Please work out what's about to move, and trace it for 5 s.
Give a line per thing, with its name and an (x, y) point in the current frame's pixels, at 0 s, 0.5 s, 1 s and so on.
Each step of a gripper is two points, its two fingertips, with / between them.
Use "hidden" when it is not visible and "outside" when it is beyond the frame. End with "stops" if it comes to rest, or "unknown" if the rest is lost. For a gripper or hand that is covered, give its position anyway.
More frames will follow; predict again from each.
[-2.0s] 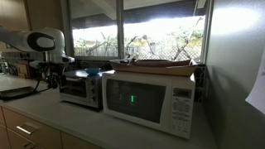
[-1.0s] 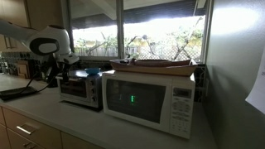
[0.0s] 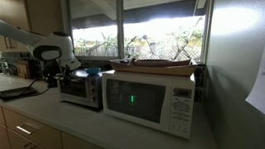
toaster oven door: (74, 89) (70, 90) (67, 92) (64, 96) (62, 103) (61, 105) stops
gripper: (69, 88)/(71, 80) (66, 93)/(69, 84) (61, 101)/(66, 92) (54, 108)/(60, 99) (51, 111)/(57, 103) (56, 100)/(60, 92) (65, 80)/(66, 74) (68, 80)/(69, 73) (86, 72)/(85, 65) (92, 75)/(92, 69) (95, 73)/(95, 72)

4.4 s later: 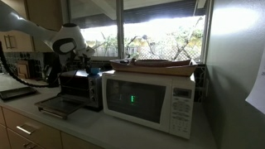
small blue bowl: (93, 71) (93, 71) (94, 68) (92, 66) (88, 66) (87, 66) (88, 63) (88, 62) (84, 59) (84, 62) (86, 64)
gripper: (92, 75)/(91, 68) (95, 74)/(95, 72) (96, 71)/(96, 71) (97, 64)/(96, 64) (91, 64)/(91, 64) (90, 61)/(89, 61) (91, 56)/(91, 56) (91, 56)/(91, 56) (86, 53)/(85, 53) (83, 53)/(83, 53) (87, 59)/(87, 59)

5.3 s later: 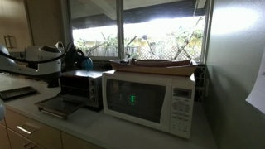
small blue bowl: (87, 64) (90, 65) (90, 66) (88, 66) (87, 66) (86, 66) (86, 66) (86, 66) (85, 67) (85, 69) (84, 71)
gripper: (88, 59)/(88, 60) (89, 60)/(89, 61) (89, 61)/(89, 62) (87, 61)/(87, 62) (86, 61)/(85, 62) (85, 61)/(85, 64) (85, 61)/(85, 63) (84, 61)/(83, 67) (83, 61)/(81, 67) (83, 65)/(80, 73) (87, 65)/(82, 75)

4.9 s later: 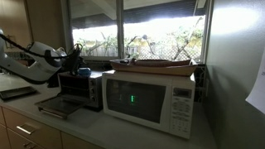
gripper: (85, 65)/(82, 74) (92, 64)/(85, 73) (95, 60)/(86, 67) (92, 57)/(83, 61) (91, 58)/(81, 62) (85, 64)/(77, 64) (88, 68)/(82, 66) (90, 70)/(84, 68) (92, 69)/(86, 68) (91, 70)/(85, 69) (92, 70)/(85, 70)

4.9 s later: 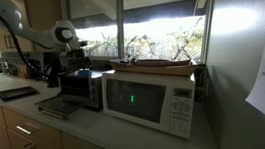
gripper: (92, 70)/(85, 70) (94, 70)/(87, 70) (95, 70)/(88, 70) (90, 70)/(85, 67) (81, 76)/(78, 68) (79, 80)/(78, 70) (80, 78)/(81, 67) (82, 79)/(85, 68) (83, 79)/(85, 71) (82, 79)/(84, 71) (81, 77)/(83, 70)

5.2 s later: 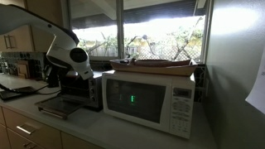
gripper: (81, 76)/(83, 69) (84, 66)/(85, 64) (83, 61)/(83, 61) (61, 67)/(61, 66) (56, 70)/(56, 69) (57, 75)/(57, 74) (63, 79)/(63, 78) (66, 81)/(66, 80) (71, 81)/(71, 80) (74, 82)/(74, 81) (74, 86)/(75, 79)

